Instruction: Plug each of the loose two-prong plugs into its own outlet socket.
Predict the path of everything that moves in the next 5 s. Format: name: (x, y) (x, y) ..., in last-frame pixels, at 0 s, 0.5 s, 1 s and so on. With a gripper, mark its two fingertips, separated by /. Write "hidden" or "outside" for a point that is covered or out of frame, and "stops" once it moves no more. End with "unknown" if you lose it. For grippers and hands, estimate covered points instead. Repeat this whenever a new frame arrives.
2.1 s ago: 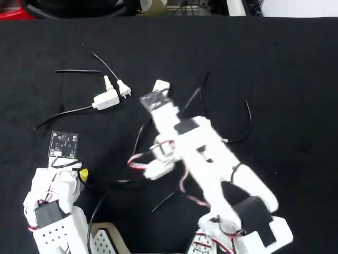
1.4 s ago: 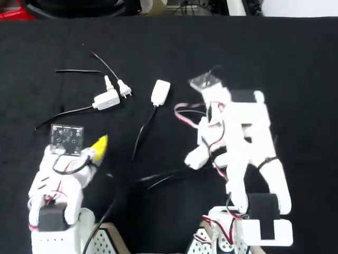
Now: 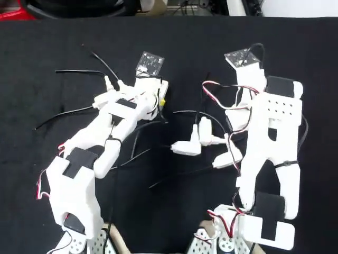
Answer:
white outlet socket with black cord: (159, 93) (149, 116) (135, 147) hidden hidden (95, 173) stops
white outlet socket with black cord: (106, 100) (106, 100) (106, 100) (106, 100) (106, 100) (106, 100) (104, 97) (102, 95) (102, 96) (97, 107) (90, 119)
white two-prong plug with black cord: (108, 84) (108, 84) (108, 84) (108, 84) (108, 84) (108, 84) (104, 81) (99, 79) (98, 81) (97, 91) (96, 104)
left gripper: (149, 99)/(164, 103) (142, 116)/(154, 124) (130, 141)/(142, 152) (88, 170)/(98, 182) (78, 172)/(88, 178) (77, 167)/(86, 167) (77, 165)/(85, 163) stops
right gripper: (237, 117)/(252, 102) (239, 119)/(255, 103) (239, 120)/(255, 104) (218, 119)/(233, 103) (177, 115)/(191, 100) (132, 111)/(144, 97) (117, 100)/(131, 87) (119, 95)/(131, 84) (125, 97)/(134, 89) (130, 116)/(138, 107) (135, 138)/(143, 129)

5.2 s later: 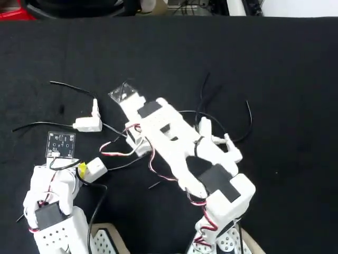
left gripper: (77, 165)/(85, 163) (77, 164)/(86, 163) (78, 164)/(86, 162) (78, 164)/(86, 162) (78, 164)/(86, 162) (78, 164)/(86, 162) (78, 164)/(86, 162) (65, 153)/(84, 154) (89, 141)/(114, 148) (96, 138)/(123, 147) (93, 139)/(119, 147)
right gripper: (136, 147)/(144, 138) (137, 148)/(146, 137) (137, 149)/(147, 137) (137, 150)/(143, 137) (138, 149)/(138, 136) (137, 146)/(136, 134) (131, 128)/(134, 120) (125, 144)/(130, 137) (122, 149)/(127, 143) (122, 150)/(128, 144) (128, 150)/(134, 143)

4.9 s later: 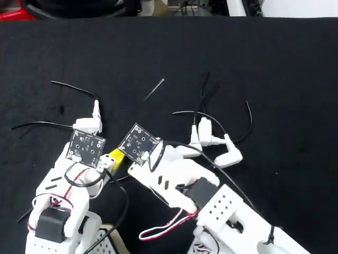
white outlet socket with black cord: (95, 173) (95, 173) (95, 173) (95, 173) (93, 171) (98, 166) (113, 156) (121, 154) (121, 152) stops
white two-prong plug with black cord: hidden (152, 141) (176, 134) (176, 134) (176, 134) (176, 134) (176, 134) (176, 134) hidden hidden hidden
left gripper: (98, 138)/(124, 147) (76, 145)/(99, 149) (86, 164)/(102, 180) (86, 167)/(99, 185) (87, 165)/(98, 179) (93, 160)/(102, 173) (109, 149)/(119, 162) (114, 149)/(125, 161) (95, 154)/(108, 161) (85, 159)/(98, 162) (87, 161)/(98, 164)
right gripper: (123, 151)/(128, 144) (148, 144)/(155, 139) (172, 138)/(179, 133) (172, 138)/(179, 133) (172, 138)/(179, 133) (172, 138)/(179, 133) (172, 138)/(179, 133) (166, 138)/(174, 133) (140, 140)/(149, 137) (124, 142)/(133, 139) (122, 142)/(131, 140)

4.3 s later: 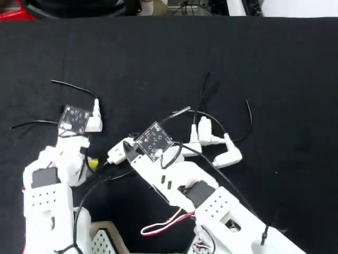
white outlet socket with black cord: (121, 151) (121, 151) (121, 151) (121, 151) (121, 151) (121, 151) (121, 151) (121, 151) (120, 158) (118, 165) (118, 166)
white two-prong plug with black cord: hidden hidden (126, 143) (127, 141) (129, 139) (132, 138) (130, 135) (130, 135) (126, 142) (124, 148) hidden
left gripper: (84, 158)/(98, 162) (86, 160)/(98, 163) (88, 163)/(99, 164) (89, 163)/(99, 165) (90, 163)/(100, 165) (90, 163)/(100, 165) (90, 163)/(100, 165) (90, 163)/(100, 165) (91, 165)/(101, 167) (93, 155)/(108, 158) (97, 126)/(124, 130)
right gripper: (125, 141)/(134, 139) (122, 142)/(132, 140) (120, 143)/(130, 141) (122, 142)/(131, 140) (124, 141)/(134, 139) (127, 140)/(136, 138) (125, 138)/(135, 136) (125, 139)/(135, 136) (122, 146)/(131, 144) (119, 152)/(129, 149) (119, 152)/(129, 149)

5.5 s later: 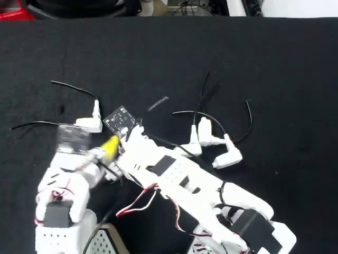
white two-prong plug with black cord: (121, 153) hidden hidden hidden (121, 150) (120, 151) (121, 146) (130, 143) hidden hidden hidden
left gripper: (87, 130)/(117, 135) (27, 149)/(59, 144) (28, 150)/(59, 146) (29, 150)/(60, 147) (29, 150)/(60, 148) (32, 152)/(62, 150) (32, 152)/(62, 150) (32, 152)/(62, 150) (33, 152)/(63, 151) (35, 152)/(65, 151) (37, 151)/(67, 152)
right gripper: (117, 157)/(126, 153) (118, 161)/(127, 157) (119, 164)/(127, 159) (119, 166)/(128, 159) (120, 153)/(127, 145) (119, 156)/(126, 147) (121, 151)/(128, 142) (135, 144)/(142, 135) (145, 140)/(152, 131) (148, 142)/(154, 133) (152, 143)/(156, 134)

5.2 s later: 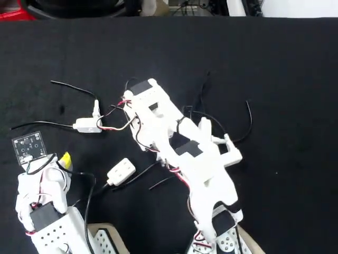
white outlet socket with black cord: (121, 172) (121, 172) (121, 172) (121, 172) (121, 172) (121, 172) (120, 172) (118, 175) (116, 180) (117, 181) (119, 178)
white two-prong plug with black cord: hidden hidden (136, 147) (122, 146) (128, 153) (128, 154) (125, 153) (122, 154) (120, 159) (119, 161) hidden
left gripper: (38, 151)/(68, 152) (38, 151)/(68, 152) (40, 142)/(72, 142) (64, 132)/(98, 133) (87, 137)/(118, 142) (58, 147)/(88, 151) (52, 149)/(81, 153) (54, 148)/(83, 151) (71, 142)/(98, 148) (78, 141)/(104, 146) (52, 145)/(79, 148)
right gripper: (153, 144)/(156, 134) (153, 146)/(156, 136) (131, 150)/(139, 144) (119, 151)/(127, 145) (126, 158)/(132, 151) (124, 158)/(132, 154) (121, 157)/(130, 153) (118, 158)/(127, 154) (115, 164)/(124, 159) (115, 164)/(124, 159) (116, 161)/(125, 155)

